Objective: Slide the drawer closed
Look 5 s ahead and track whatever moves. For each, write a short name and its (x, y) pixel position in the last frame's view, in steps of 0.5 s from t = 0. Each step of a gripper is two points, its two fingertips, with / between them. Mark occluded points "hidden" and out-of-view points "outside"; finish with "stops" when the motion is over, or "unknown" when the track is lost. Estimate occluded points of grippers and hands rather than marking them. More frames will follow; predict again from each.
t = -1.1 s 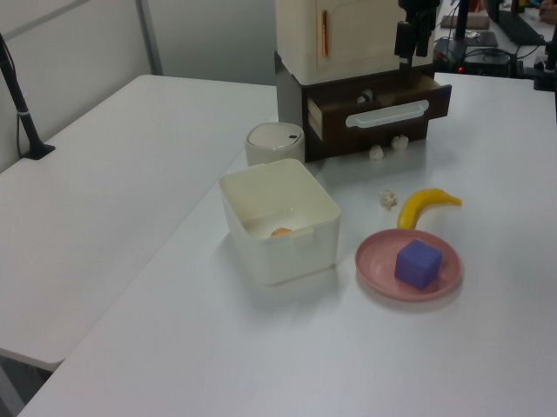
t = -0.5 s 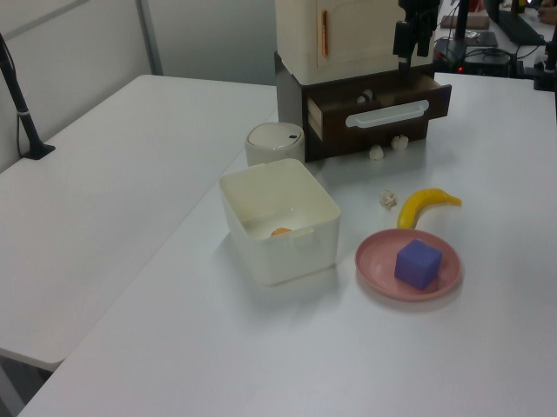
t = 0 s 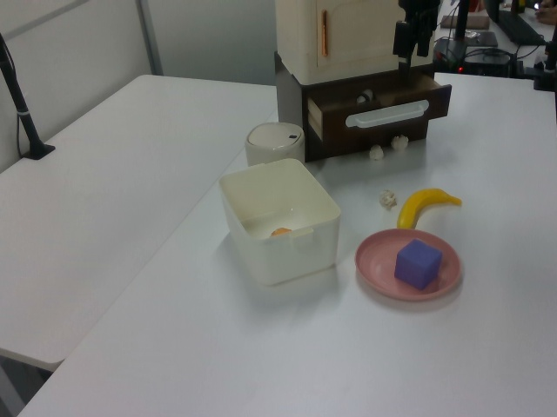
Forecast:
dark brown drawer with white handle: (378, 106) (378, 106) (378, 106) (378, 106) (378, 106) (378, 106) (378, 106) (378, 106) (378, 106) (372, 98) (366, 91)
gripper: (422, 57)/(405, 73) (421, 56)/(405, 73) (421, 55)/(405, 72) (421, 57)/(405, 74) (419, 61)/(404, 78) (419, 77)/(410, 90) (423, 105)/(423, 106) (414, 133)/(413, 133) (404, 143)/(403, 143) (398, 127)/(398, 127) (406, 111)/(406, 111)

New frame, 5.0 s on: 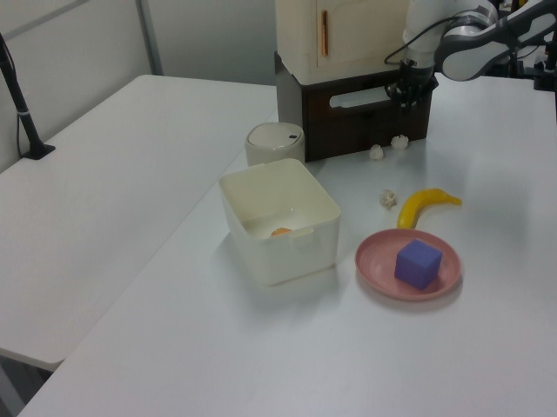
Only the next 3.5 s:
gripper: (406, 111)/(406, 111) (407, 115)/(407, 115) (405, 135)/(404, 135) (415, 100)/(415, 100) (416, 83)/(410, 91) (422, 65)/(409, 84) (410, 59)/(394, 75) (409, 55)/(391, 68)

